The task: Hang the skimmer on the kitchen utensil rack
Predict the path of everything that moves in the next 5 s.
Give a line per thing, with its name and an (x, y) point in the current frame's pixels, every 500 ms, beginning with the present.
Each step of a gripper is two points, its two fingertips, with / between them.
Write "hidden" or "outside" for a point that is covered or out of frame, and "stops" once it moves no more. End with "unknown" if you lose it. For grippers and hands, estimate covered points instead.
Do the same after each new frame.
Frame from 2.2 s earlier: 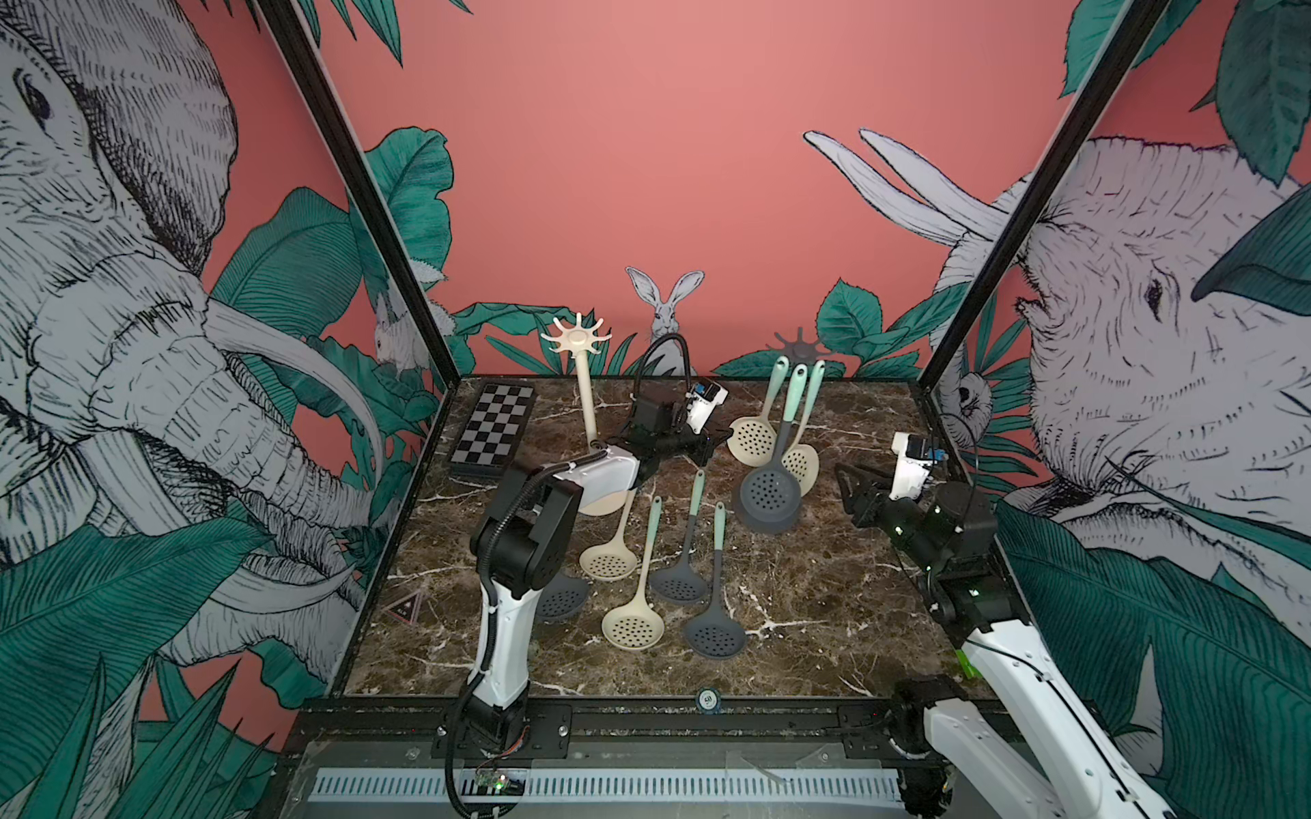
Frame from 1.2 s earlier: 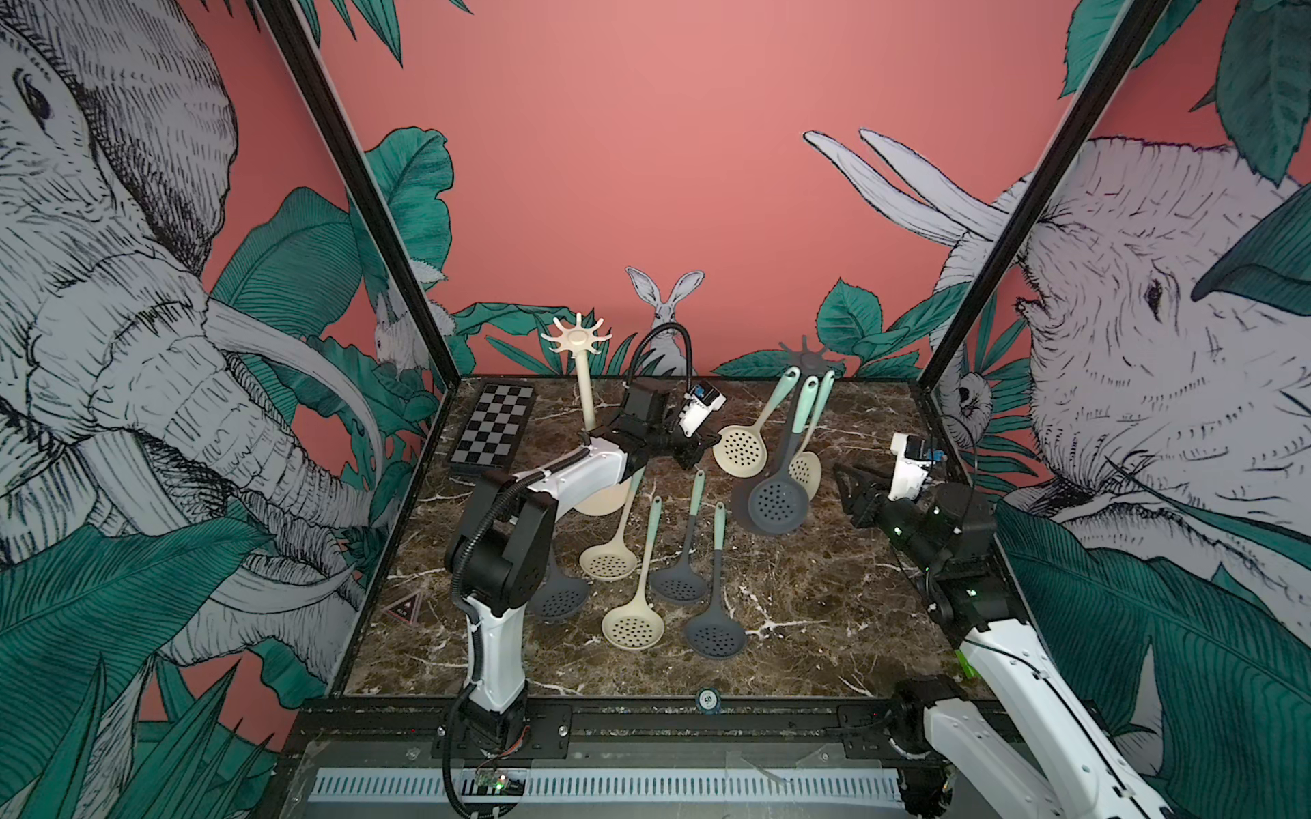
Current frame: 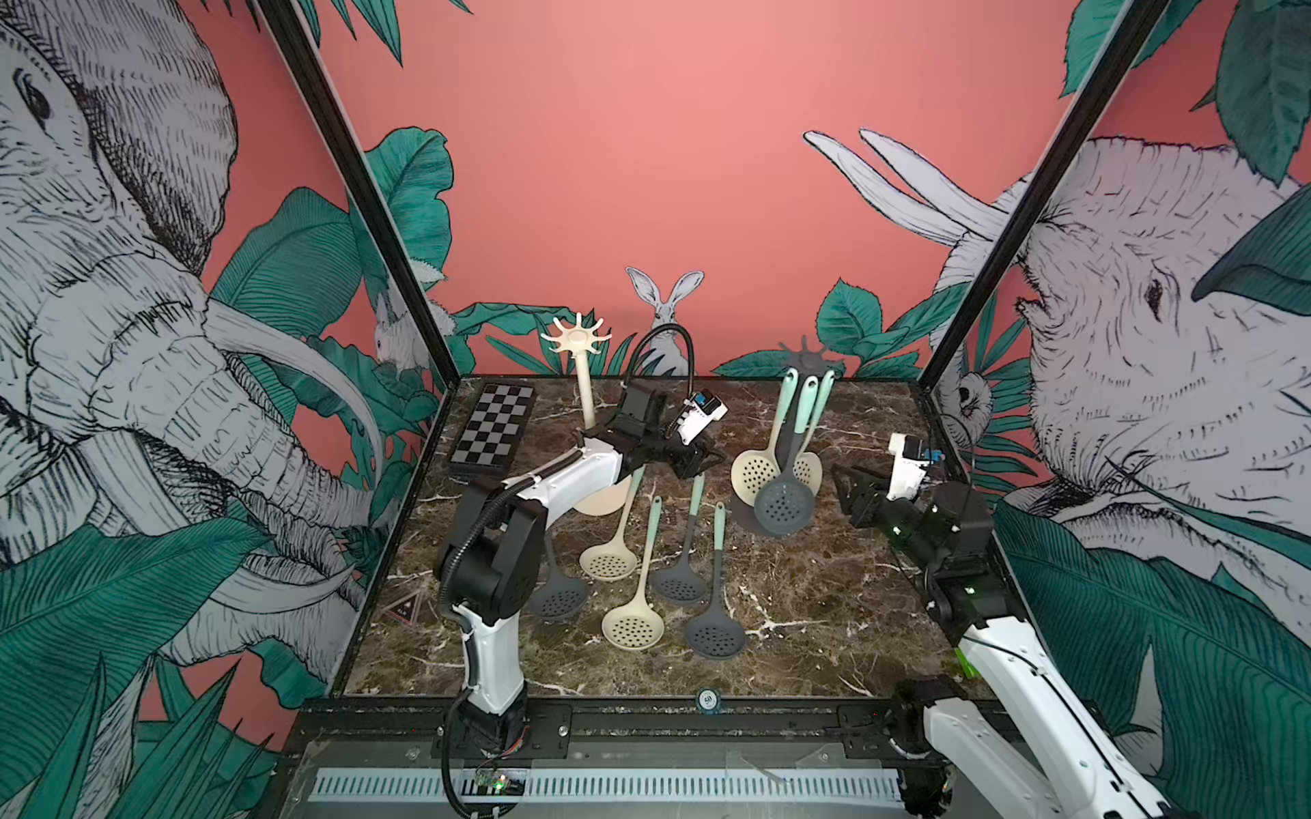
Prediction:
gray skimmer with mint handle: (684, 553) (684, 553) (684, 553) (684, 553) (684, 552) (688, 521) (690, 473) (692, 464) (695, 460) (697, 453) (700, 446)
robot's left gripper: (718, 442)/(728, 456) (692, 403)/(709, 423) (666, 375)/(698, 401) (651, 366)/(687, 390) (648, 367)/(685, 391) (644, 366)/(681, 389) (661, 344)/(693, 364) (686, 361)/(708, 374) (711, 371)/(716, 374) (696, 356)/(700, 358) (709, 370)/(713, 372)
robot's right gripper: (834, 466)/(849, 466) (798, 488)/(815, 479) (715, 566)/(732, 538) (670, 601)/(681, 568) (667, 608)/(676, 583) (675, 572)/(675, 572) (684, 550)/(685, 550) (686, 537)/(686, 536) (684, 540)/(686, 529) (704, 491)/(728, 469) (686, 447)/(710, 440)

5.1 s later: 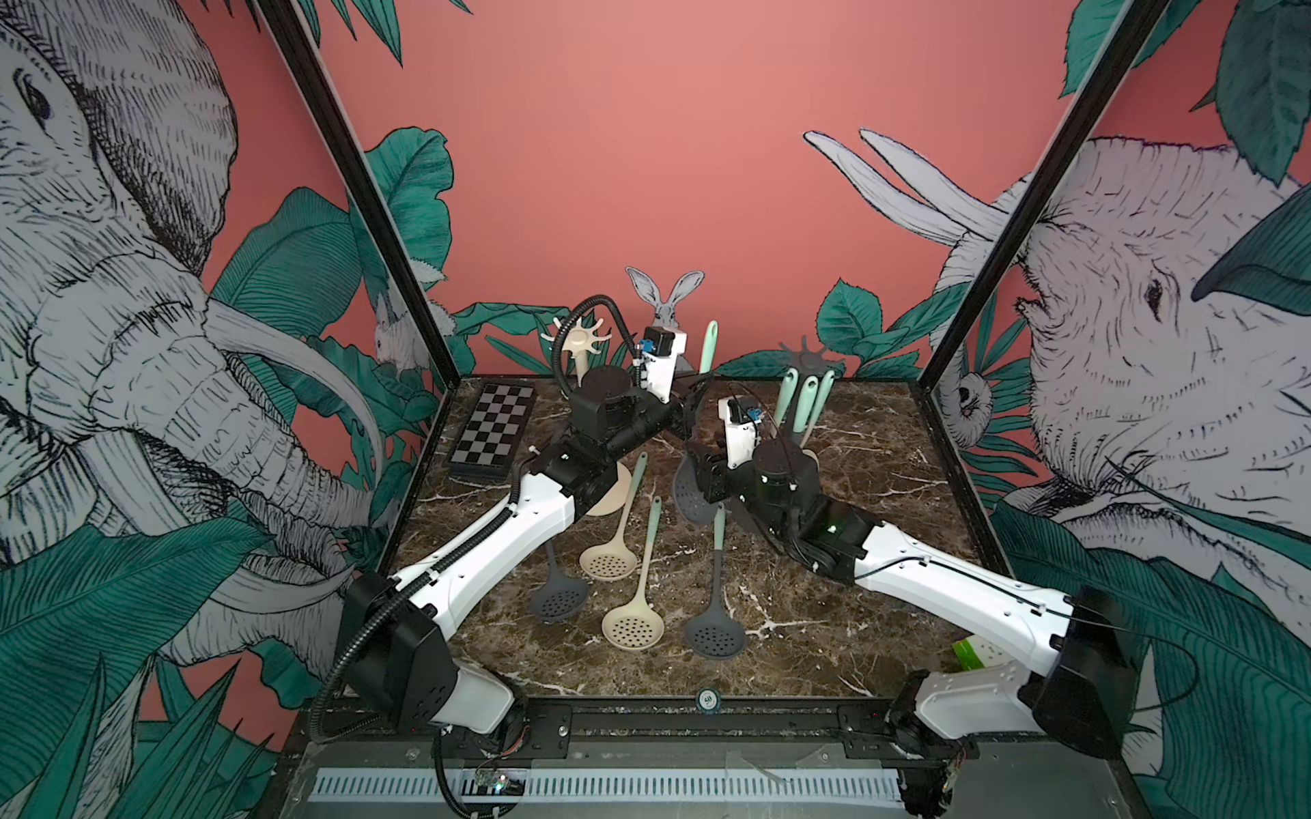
gray skimmer with mint handle: (701, 444) (703, 440) (717, 438) (780, 444) (849, 450) (876, 451) stops
robot's left gripper: (708, 370)/(712, 372) (710, 367)/(714, 369) (699, 363)/(713, 370) (676, 352)/(702, 368) (670, 352)/(697, 368) stops
robot's right gripper: (689, 441)/(712, 435) (681, 432)/(698, 429) (694, 431)/(697, 430) (787, 441)/(790, 440) (855, 451)/(857, 451) (868, 458)/(869, 457) stops

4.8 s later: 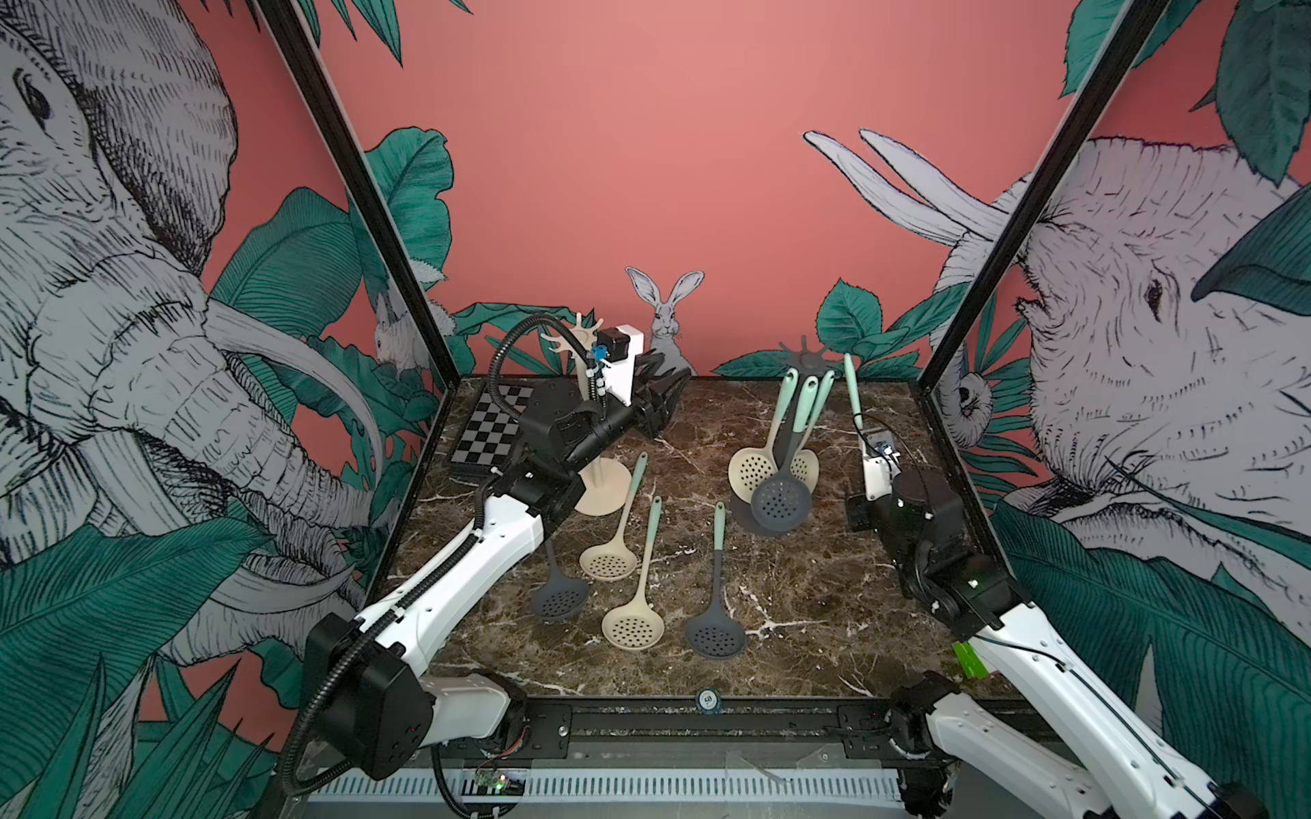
gray skimmer with mint handle: (871, 455) (871, 455) (872, 455) (866, 455) (848, 453) (817, 447) stops
robot's left gripper: (665, 354)/(689, 368) (668, 353)/(692, 367) (672, 347)/(696, 360) (675, 346)/(699, 360) (675, 346)/(698, 359) (675, 347)/(698, 360) (678, 339)/(703, 360) (597, 332)/(633, 353) (502, 393)/(547, 394) (479, 434)/(517, 423) (488, 431)/(523, 420)
robot's right gripper: (863, 465)/(864, 464) (865, 464)/(867, 463) (872, 461)/(873, 461) (865, 463)/(866, 463) (851, 462)/(856, 461) (841, 473)/(866, 467) (814, 464)/(835, 452) (685, 510)/(698, 488) (609, 548)/(617, 522) (598, 581)/(603, 557) (604, 580)/(607, 565)

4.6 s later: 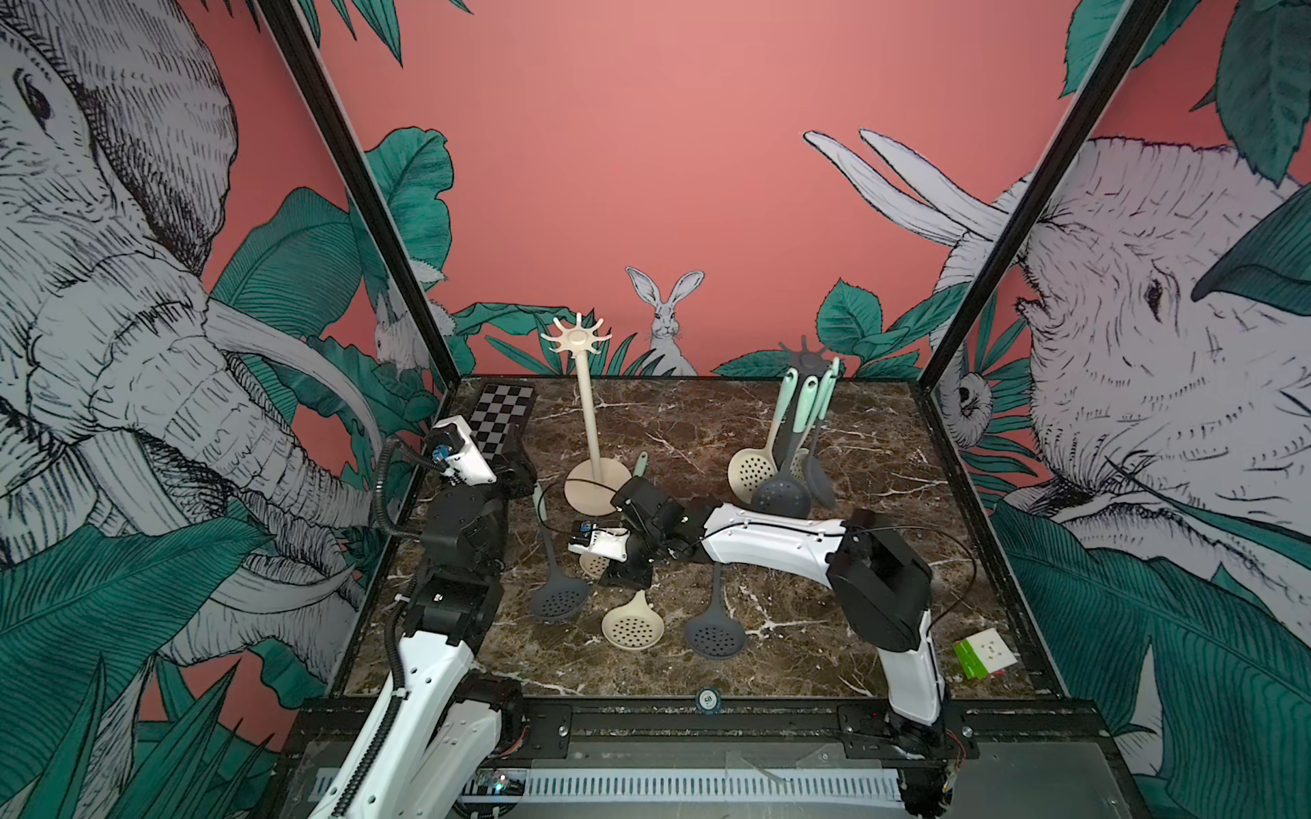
cream skimmer with mint handle: (617, 532) (624, 507) (631, 483) (635, 462) (629, 453) (625, 442) stops
robot's left gripper: (480, 434)/(517, 424) (487, 430)/(523, 419) (483, 424)/(519, 415) (504, 370)/(544, 376) (592, 343)/(617, 358) (639, 357)/(657, 374) (657, 371)/(658, 372) (648, 354)/(650, 356) (651, 364)/(653, 366) stops
robot's right gripper: (601, 583)/(605, 559) (603, 578)/(605, 569) (618, 563)/(618, 563) (620, 532)/(620, 532) (617, 520)/(616, 520) (611, 516)/(611, 515) (609, 515)/(609, 515) (631, 518)/(647, 481) (642, 444)/(657, 428) (631, 430)/(641, 419) (652, 417)/(659, 408)

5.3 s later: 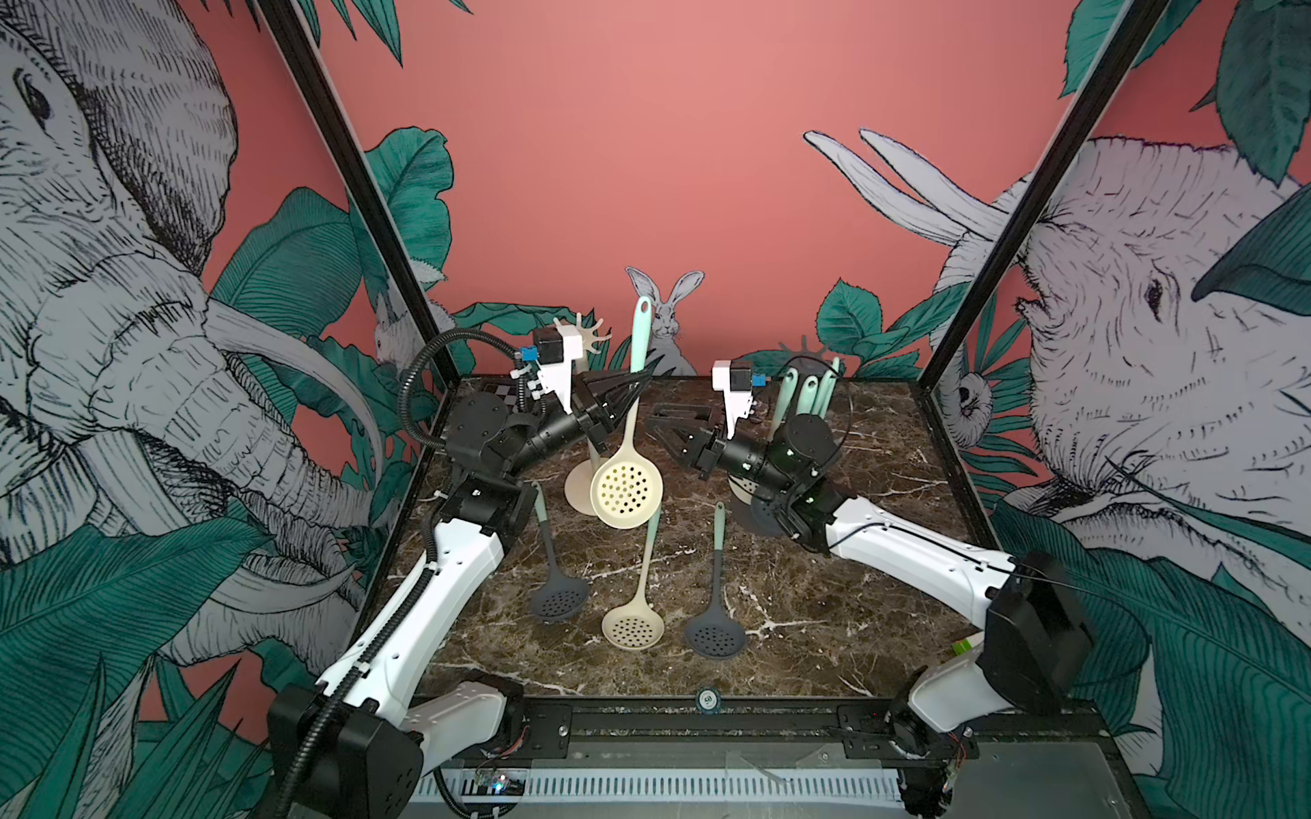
cream skimmer with mint handle: (629, 440) (633, 436) (625, 444) (604, 462) (599, 472) (602, 480) (596, 480) (594, 482) (593, 483) (592, 483) (590, 466)
robot's left gripper: (649, 371)/(651, 373) (652, 367)/(653, 369) (628, 364)/(648, 383) (496, 394)/(545, 406) stops
robot's right gripper: (647, 420)/(653, 410) (628, 418)/(631, 409) (621, 422)/(621, 422) (589, 438)/(589, 438) (587, 458)/(587, 458) (591, 465)/(591, 465) (582, 457)/(582, 456) (581, 465)/(581, 464) (580, 466)/(581, 466) (581, 467)/(581, 466) (587, 473)/(594, 465)

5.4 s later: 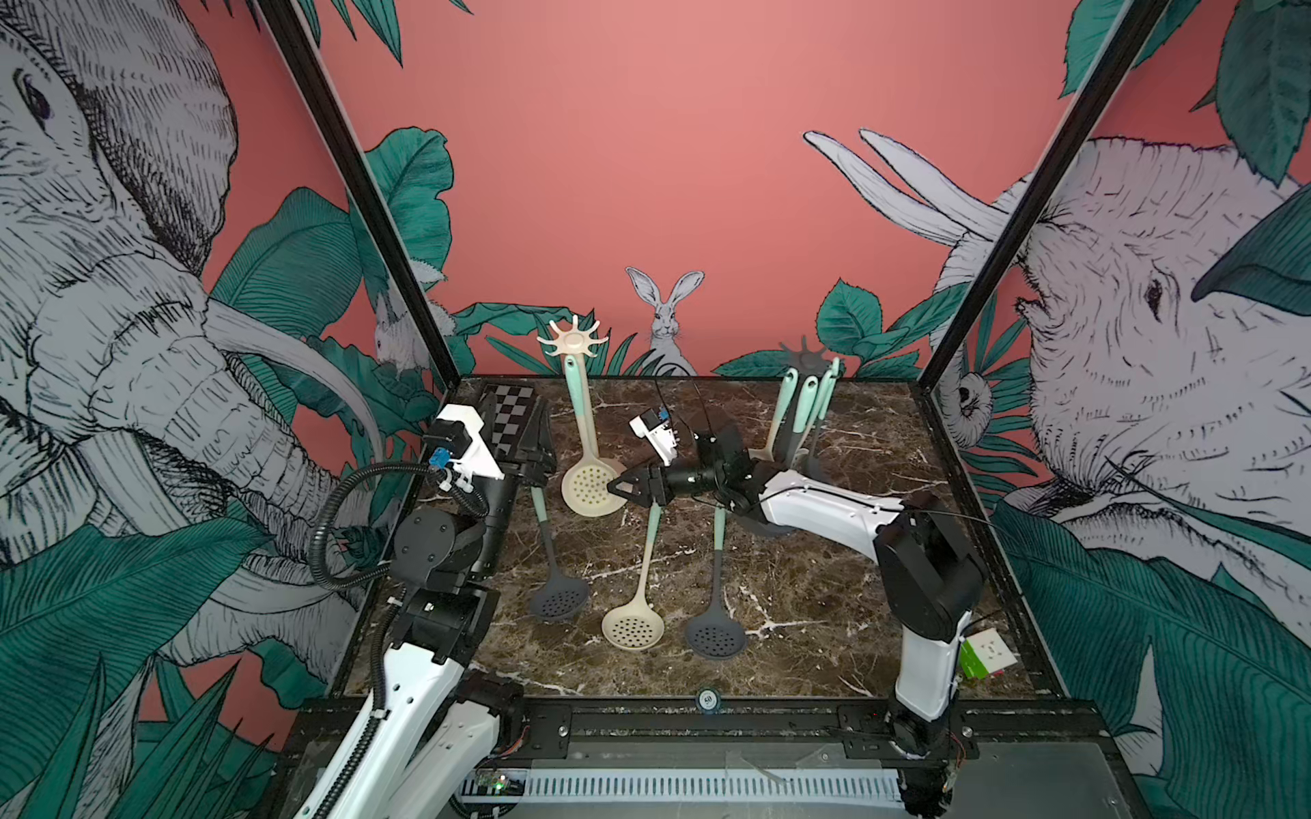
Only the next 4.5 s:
cream skimmer with mint handle: (637, 594) (637, 594) (637, 594) (637, 594) (637, 594) (637, 594) (637, 592) (638, 568) (640, 493) (629, 452)
robot's left gripper: (501, 391)/(548, 396) (504, 388)/(552, 393) (506, 386)/(554, 391) (503, 387)/(552, 390) (499, 388)/(548, 390) (497, 396)/(545, 399) (494, 402)/(542, 404) (498, 402)/(546, 404) (515, 385)/(561, 394) (561, 361)/(601, 382)
robot's right gripper: (609, 488)/(620, 479) (619, 513)/(630, 500) (627, 603)/(632, 574) (623, 637)/(625, 601) (621, 638)/(624, 610) (618, 652)/(623, 624) (629, 654)/(632, 638) (630, 613)/(630, 612) (636, 557)/(636, 556) (622, 515)/(622, 514)

